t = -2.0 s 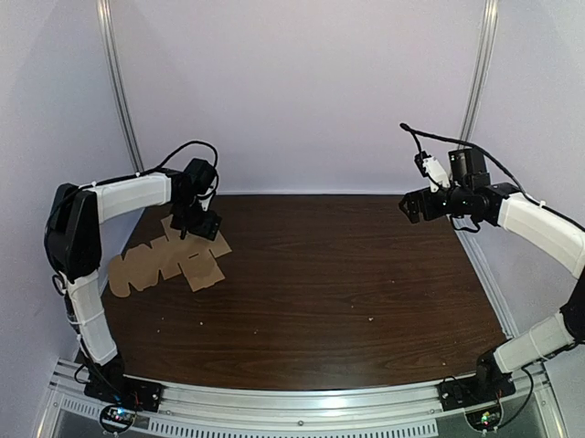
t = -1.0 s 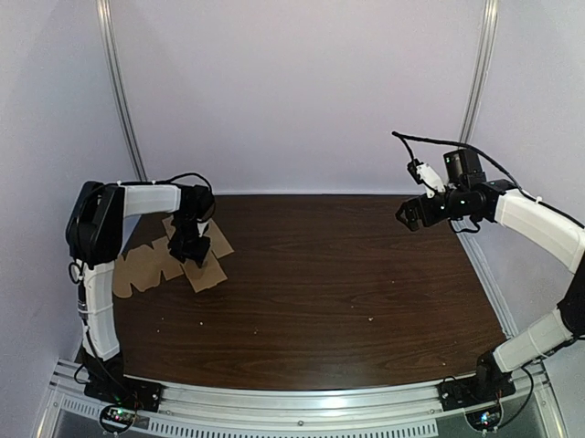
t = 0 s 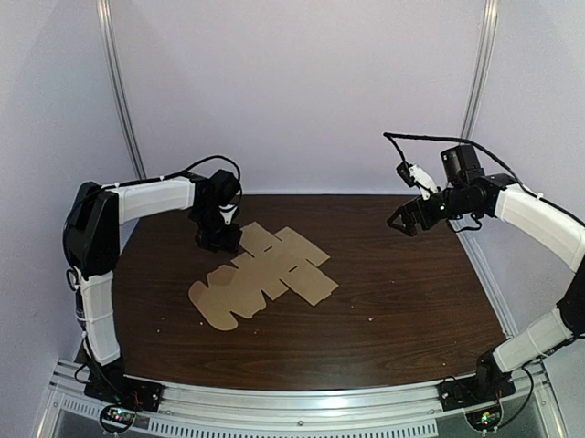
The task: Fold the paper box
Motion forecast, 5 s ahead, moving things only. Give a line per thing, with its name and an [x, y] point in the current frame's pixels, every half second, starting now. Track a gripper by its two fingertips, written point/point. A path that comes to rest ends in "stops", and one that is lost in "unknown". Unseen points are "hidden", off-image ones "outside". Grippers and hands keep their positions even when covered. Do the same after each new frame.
brown cardboard box blank: [263, 275] [283, 288] [298, 297] [298, 297] [299, 297] [302, 298] [307, 300] [310, 301] [313, 302] stops
left gripper: [215, 252]/[235, 254] [238, 292]/[252, 294] [261, 306]/[268, 306] [235, 261]/[255, 257] [243, 266]/[259, 261] [244, 262]/[259, 254] [253, 263]/[265, 253] [257, 263]/[267, 254] [261, 262]/[271, 253] [266, 261]/[275, 251] [269, 262]/[279, 252]
right gripper: [387, 223]/[411, 236] [369, 238]/[395, 245] [355, 251]/[382, 254] [353, 259]/[381, 261] [345, 278]/[350, 280] [339, 290]/[343, 292] [338, 291]/[343, 293] stops

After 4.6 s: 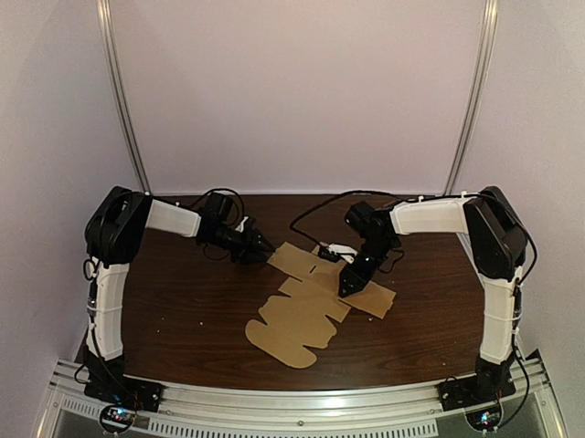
brown cardboard box blank: [316, 302] [316, 302] [316, 301] [316, 300] [316, 294] [314, 281] [313, 281] [313, 279] stops
left gripper: [267, 261]/[276, 251] [270, 262]/[280, 253] [274, 262]/[284, 255] [277, 261]/[283, 257] [277, 253]/[280, 250] [276, 234]/[277, 231] [276, 234]/[277, 231] [275, 232]/[276, 230] [274, 231]/[275, 228] [273, 232]/[274, 229] [268, 234]/[269, 231]
right gripper: [338, 295]/[343, 297] [338, 295]/[342, 298] [337, 295]/[342, 298] [338, 291]/[343, 293] [345, 269]/[350, 272] [357, 240]/[361, 244] [349, 241]/[353, 244] [352, 228]/[355, 232] [352, 224]/[356, 227] [350, 225]/[353, 229] [346, 229]/[349, 232]

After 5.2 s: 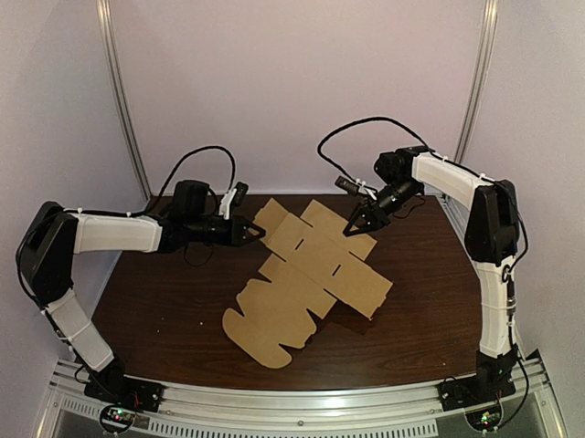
brown cardboard box blank: [304, 279] [310, 287] [298, 281] [292, 271] [291, 270] [288, 270] [285, 269] [287, 270] [291, 271] stops
left gripper: [264, 235]/[266, 233] [258, 224]/[263, 220] [262, 176]/[265, 173] [275, 198]/[277, 195] [284, 202]/[287, 198] [285, 193]/[288, 189] [286, 186]/[289, 181] [287, 190]/[290, 187] [301, 195]/[303, 191] [288, 189]/[291, 185] [277, 190]/[280, 185]
right gripper: [343, 233]/[346, 236] [342, 238]/[346, 242] [327, 227]/[330, 230] [324, 221]/[328, 224] [323, 220]/[327, 224] [321, 219]/[325, 224] [319, 219]/[323, 224] [321, 219]/[324, 223] [323, 218]/[327, 222] [330, 218]/[334, 222] [330, 221]/[334, 225]

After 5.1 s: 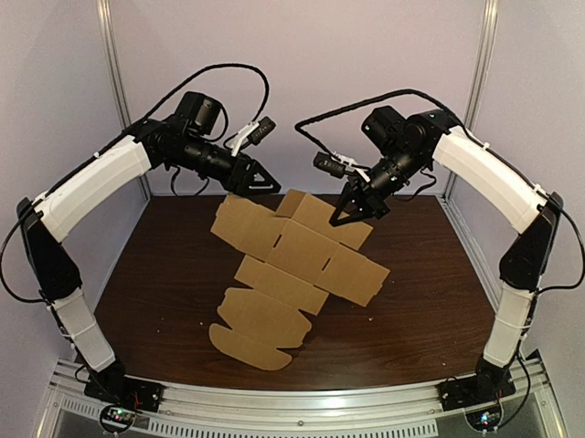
brown cardboard box blank: [294, 273] [291, 272] [290, 275] [288, 272] [291, 271] [295, 270] [291, 270] [286, 259] [286, 259] [286, 258] [291, 252]
left gripper: [278, 192]/[281, 187] [283, 197]/[285, 189] [291, 206]/[293, 200] [297, 209]/[300, 204] [301, 206]/[303, 202] [306, 204]/[309, 199] [306, 204]/[308, 199] [301, 194]/[303, 190] [299, 193]/[301, 188] [297, 191]/[299, 186] [300, 186]/[302, 181]
right gripper: [329, 222]/[334, 226] [325, 220]/[330, 225] [324, 222]/[329, 225] [324, 220]/[328, 224] [326, 219]/[330, 224] [328, 216]/[332, 220] [347, 189]/[352, 197] [357, 191]/[362, 198] [355, 183]/[361, 191] [352, 175]/[359, 183] [362, 176]/[365, 181]

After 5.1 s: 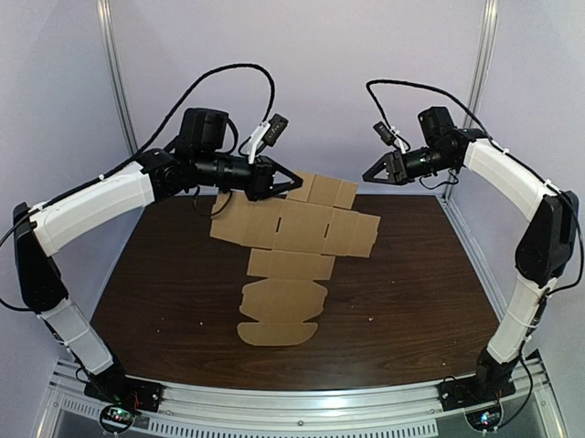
brown cardboard box blank: [292, 251] [294, 247] [296, 247] [299, 250] [306, 251] [309, 257] [312, 259] [317, 255] [320, 256] [322, 254] [304, 259]
left gripper: [301, 185]/[303, 181] [299, 182]/[301, 177] [301, 182]/[303, 177] [301, 183]/[303, 178] [302, 183]/[304, 178] [302, 189]/[304, 185] [292, 203]/[294, 198] [259, 231]/[262, 226] [256, 228]/[259, 223] [258, 227]/[259, 223] [250, 227]/[252, 222]
right gripper: [363, 176]/[366, 181] [355, 189]/[358, 194] [348, 187]/[352, 193] [338, 189]/[341, 194] [335, 189]/[338, 193] [335, 191]/[338, 196] [336, 191]/[339, 196] [342, 188]/[345, 194] [344, 189]/[347, 194] [353, 191]/[359, 195] [345, 186]/[349, 191]

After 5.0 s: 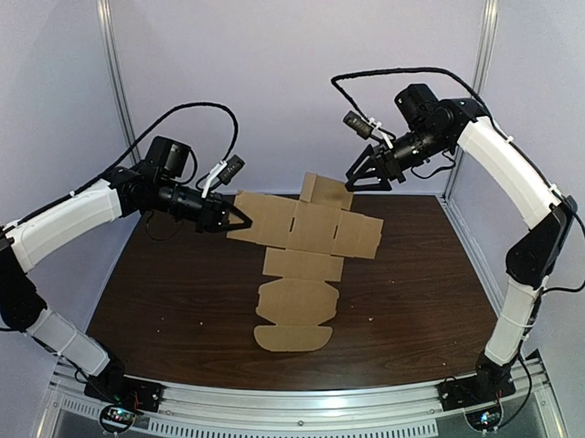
brown cardboard box blank: [303, 257] [305, 275] [304, 279] [305, 273] [306, 265] [307, 254] [308, 246] [310, 247] [313, 256] [306, 273] [300, 291]
left gripper: [250, 226]/[252, 222] [251, 234]/[254, 230] [249, 237]/[252, 232] [250, 231]/[252, 227] [251, 223]/[253, 220] [245, 232]/[249, 228] [251, 237]/[256, 232] [265, 237]/[269, 232] [275, 241]/[278, 236] [278, 258]/[282, 253] [275, 276]/[282, 268]
right gripper: [346, 185]/[350, 191] [337, 195]/[341, 199] [330, 207]/[334, 211] [325, 207]/[329, 211] [322, 205]/[326, 209] [326, 199]/[330, 203] [330, 193]/[334, 197] [333, 194]/[336, 198] [336, 200]/[339, 204] [334, 226]/[338, 230] [354, 222]/[365, 226]

